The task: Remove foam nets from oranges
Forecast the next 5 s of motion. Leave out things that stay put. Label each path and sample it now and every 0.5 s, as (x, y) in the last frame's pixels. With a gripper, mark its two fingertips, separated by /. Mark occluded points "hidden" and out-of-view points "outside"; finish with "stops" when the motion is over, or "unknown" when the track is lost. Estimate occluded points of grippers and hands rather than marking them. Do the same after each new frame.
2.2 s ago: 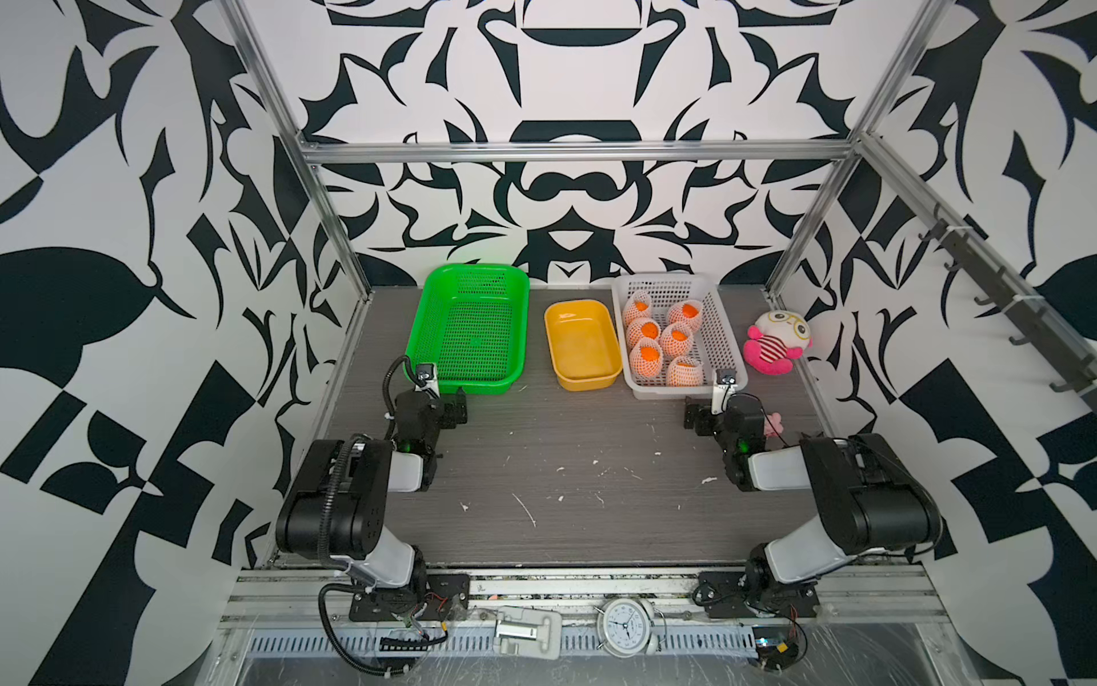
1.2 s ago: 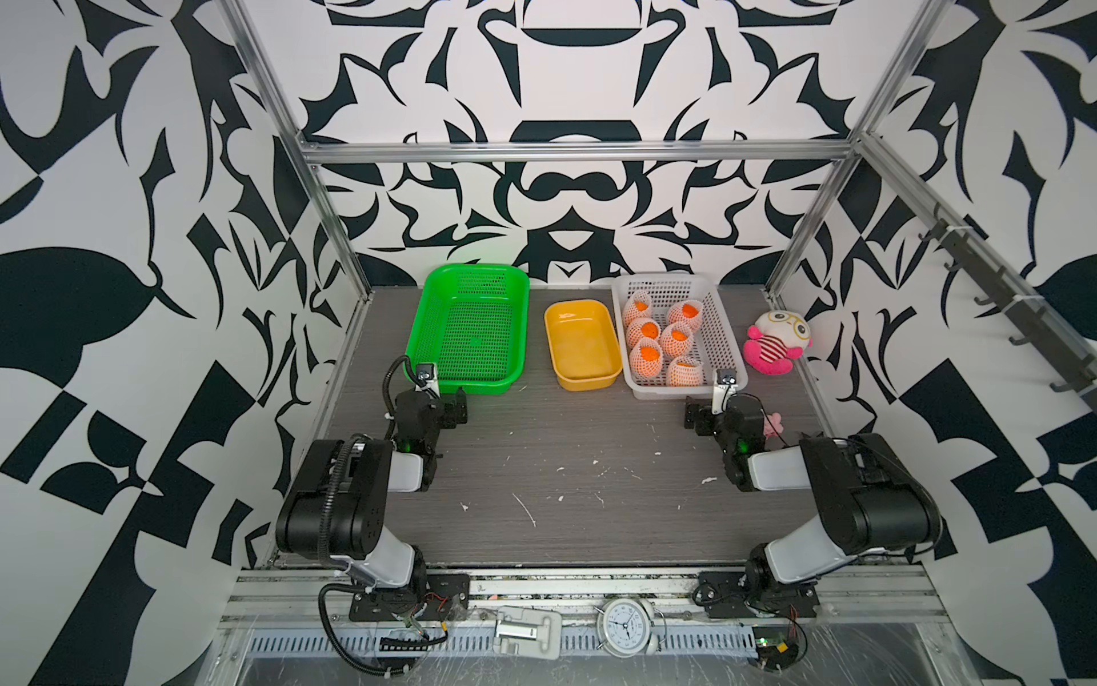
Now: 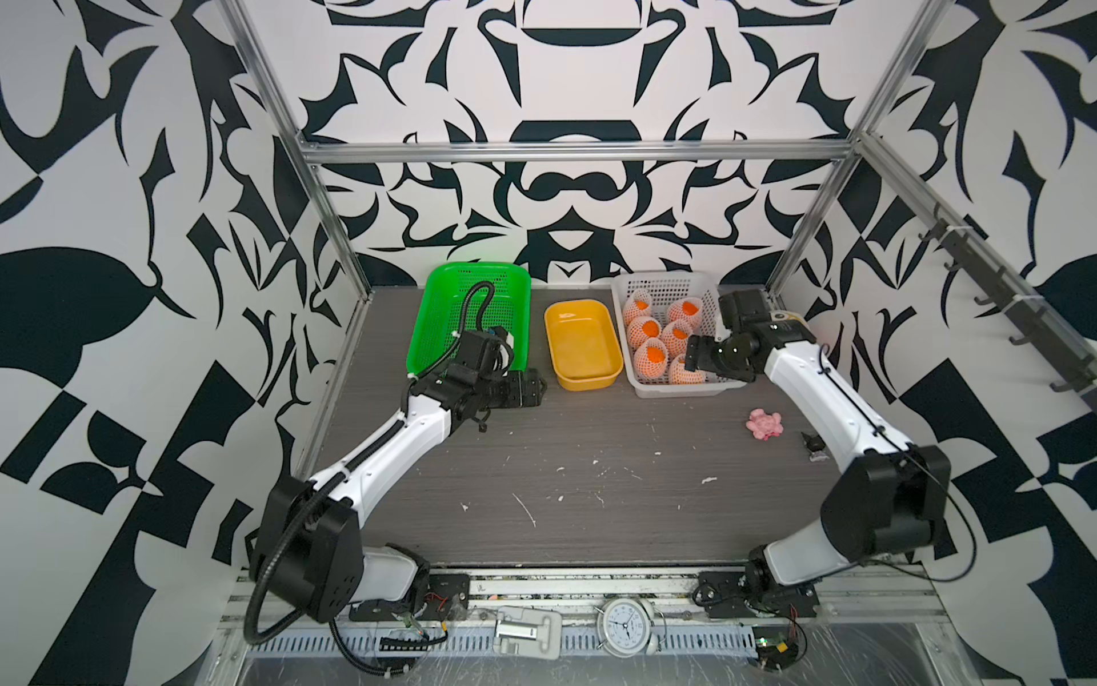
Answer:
orange: (687, 370) (687, 370) (687, 370) (687, 370) (687, 370) (685, 362) (678, 362) (649, 401) (598, 447) stops
white foam net: (687, 370) (687, 370) (687, 370) (687, 370) (687, 370) (685, 362) (678, 362) (649, 401) (598, 447) stops
robot's left gripper: (505, 389)/(545, 386) (523, 400)/(560, 394) (526, 403)/(562, 396) (528, 406)/(564, 398) (528, 406)/(564, 398) (531, 408)/(565, 398) (533, 395)/(568, 385) (528, 405)/(563, 394) (511, 437)/(547, 424) stops
robot's right gripper: (687, 357)/(725, 365) (670, 362)/(710, 364) (665, 373)/(704, 374) (668, 378)/(699, 379) (671, 371)/(694, 372) (671, 373)/(695, 374) (668, 350)/(693, 349) (631, 409)/(656, 403) (585, 453)/(607, 444) (580, 460)/(603, 450) (577, 455)/(608, 442)

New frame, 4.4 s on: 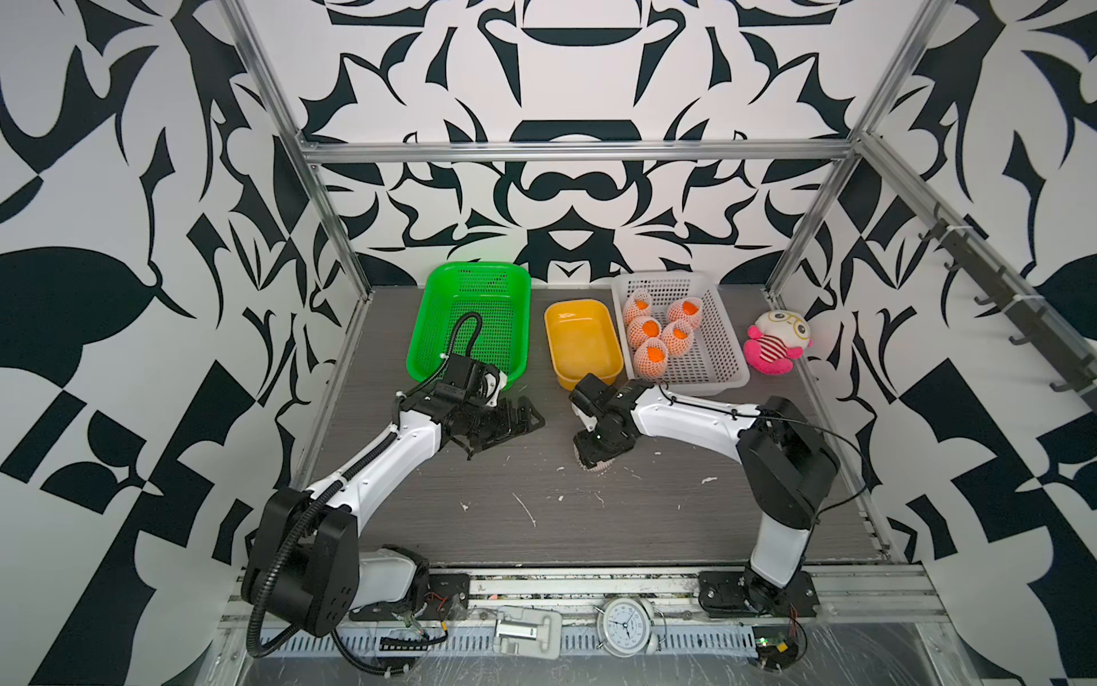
robot's left gripper: (508, 438)/(544, 423) (510, 439)/(545, 425) (511, 439)/(546, 425) (512, 442)/(546, 427) (513, 441)/(547, 427) (518, 446)/(552, 434) (544, 449)/(574, 449) (565, 459)/(593, 470) (571, 451)/(598, 464) (583, 446)/(605, 462) (589, 451)/(596, 456)
robot's right gripper: (580, 459)/(602, 450) (577, 458)/(608, 445) (578, 458)/(610, 444) (574, 464)/(607, 448) (574, 464)/(610, 446) (577, 454)/(614, 435) (592, 452)/(618, 438) (600, 441)/(620, 435) stops

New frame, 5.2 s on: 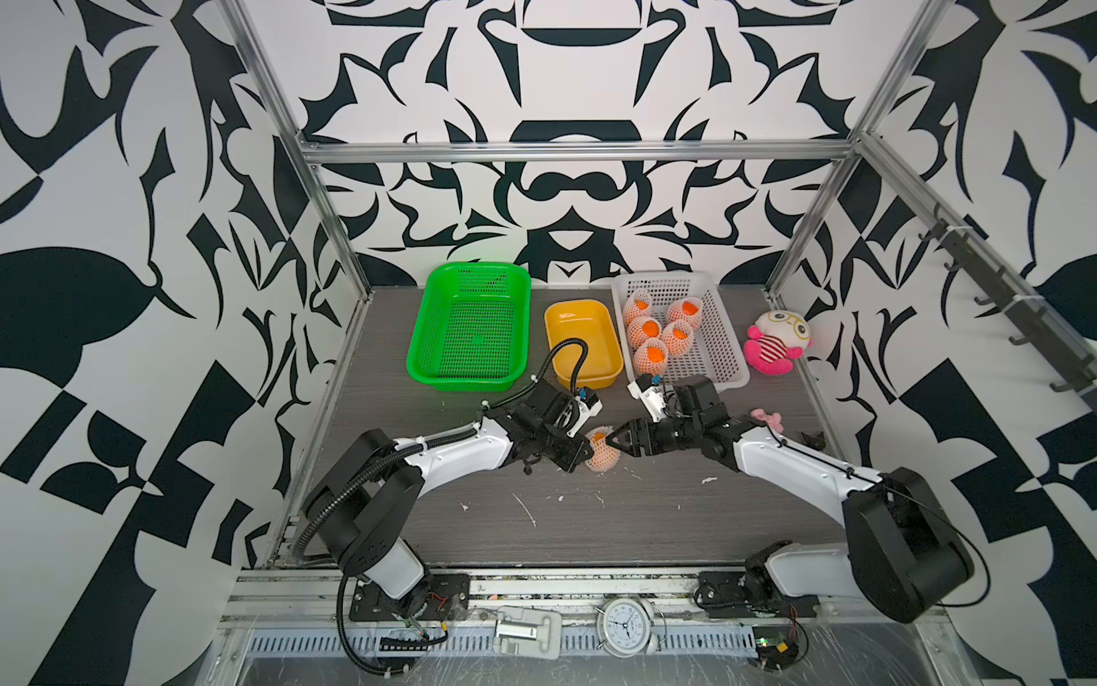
white foam net: (602, 449) (600, 449) (600, 448) (600, 446) (600, 444) (601, 441) (602, 435) (593, 420) (568, 392) (570, 369) (579, 348)
robot's left gripper: (590, 453)/(593, 456) (590, 452)/(593, 454) (591, 453)/(593, 455) (589, 457)/(591, 458) (592, 451)/(593, 453) (593, 447)/(594, 449) (589, 440)/(590, 441) (583, 428)/(585, 428) (563, 405)/(565, 405) (550, 362)/(552, 362) (569, 332)/(571, 332)
robot's right gripper: (608, 440)/(624, 437) (609, 441)/(626, 437) (615, 432)/(631, 421) (621, 439)/(635, 416) (617, 445)/(631, 420) (620, 439)/(636, 414) (622, 436)/(638, 411) (625, 434)/(642, 410) (631, 423)/(648, 407) (629, 421)/(645, 407) (628, 405)/(646, 394)

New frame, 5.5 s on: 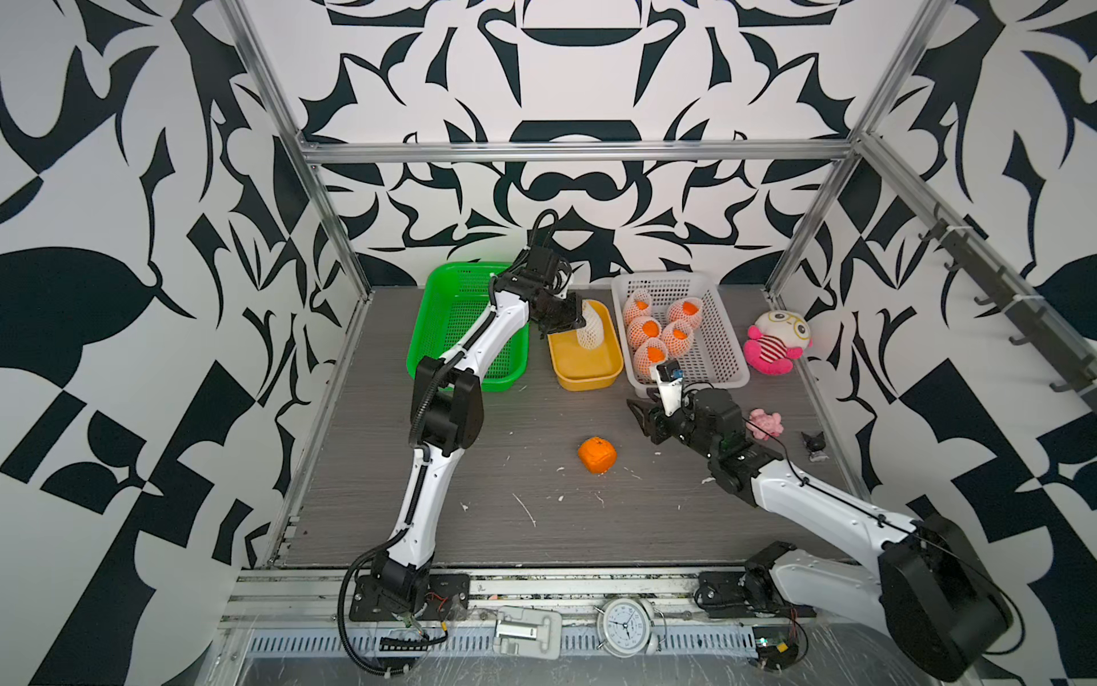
white foam net: (588, 328) (593, 329) (596, 331) (595, 334) (589, 342) (594, 342) (604, 335) (609, 346) stops
robot's left gripper: (584, 324)/(585, 323) (588, 327)/(592, 326) (578, 327)/(599, 322) (571, 327)/(599, 322) (574, 332)/(590, 329) (584, 335)/(589, 334) (592, 330)/(593, 331) (595, 340)/(596, 341) (599, 342)/(599, 343) stops
robot's right gripper: (629, 402)/(647, 392) (630, 403)/(648, 394) (631, 404)/(648, 395) (631, 403)/(648, 395) (630, 403)/(646, 396) (606, 389)/(624, 368) (616, 360)/(633, 337) (618, 363)/(628, 343) (620, 353)/(630, 338) (619, 356)/(626, 338) (616, 356)/(617, 352)

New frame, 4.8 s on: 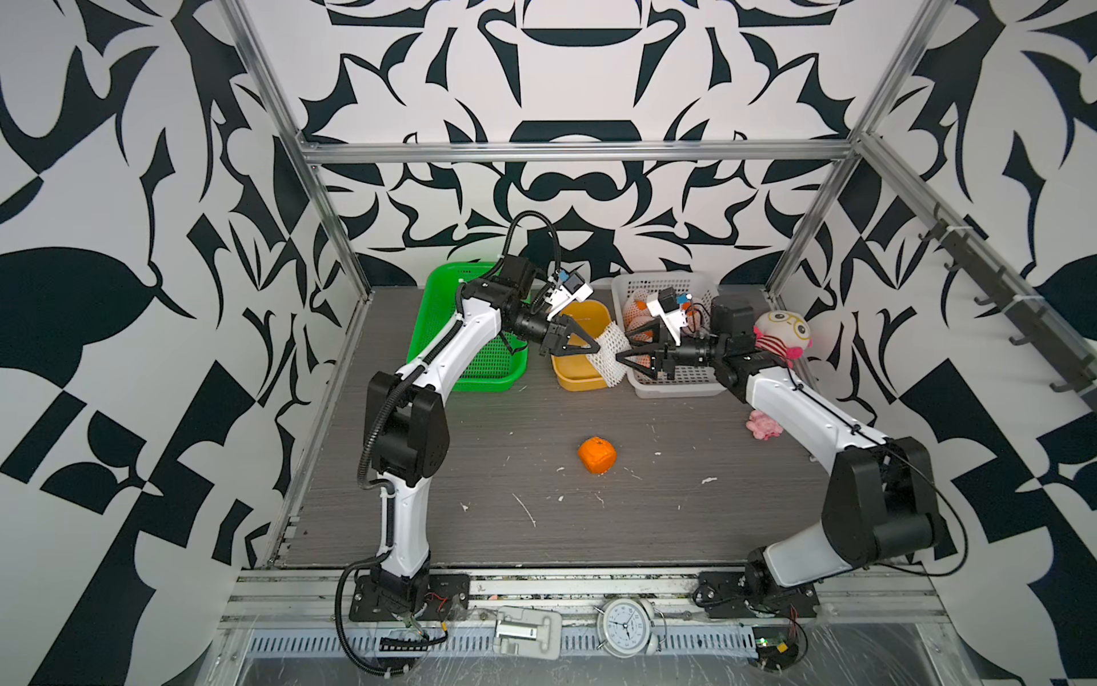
white foam net: (609, 353) (610, 345) (596, 337) (560, 331) (572, 340) stops
robot's left gripper: (598, 348)/(598, 349) (591, 352)/(595, 359) (528, 334)/(562, 338) (516, 348)/(553, 341) (516, 361)/(552, 353) (514, 365)/(550, 357) (514, 370)/(550, 362) (534, 400)/(572, 400) (557, 422)/(596, 433) (579, 436)/(615, 453) (580, 444)/(616, 464)
robot's right gripper: (618, 359)/(621, 340) (618, 357)/(618, 357) (606, 321)/(606, 321) (561, 321)/(562, 321) (566, 329)/(578, 330) (558, 315)/(583, 315) (555, 307)/(588, 306) (585, 374)/(624, 367) (625, 445)/(665, 440) (643, 461)/(683, 459) (645, 462)/(685, 462)

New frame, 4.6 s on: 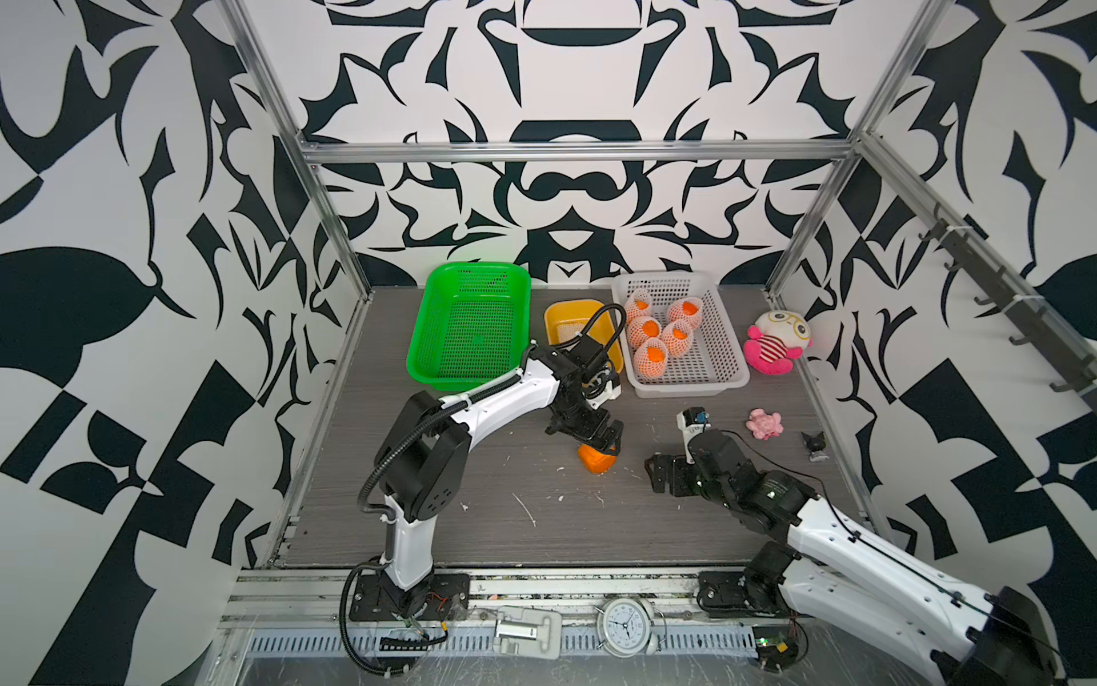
orange: (598, 454) (595, 454) (593, 454) (587, 435) (560, 388) (520, 352) (489, 326) (471, 312) hidden hidden hidden
robot's left gripper: (581, 435)/(617, 453) (580, 444)/(615, 464) (584, 449)/(609, 463) (584, 444)/(607, 455) (546, 379)/(569, 384) (507, 346)/(531, 346) (479, 321)/(502, 320) (464, 306)/(486, 306) (458, 313)/(479, 314) (452, 306)/(473, 307) (451, 301)/(472, 301)
robot's right gripper: (644, 462)/(685, 460) (645, 463)/(685, 463) (645, 459)/(683, 460) (643, 457)/(682, 457) (627, 430)/(666, 423) (615, 415)/(653, 402) (606, 417)/(643, 404) (595, 415)/(627, 404) (590, 416)/(621, 406) stops

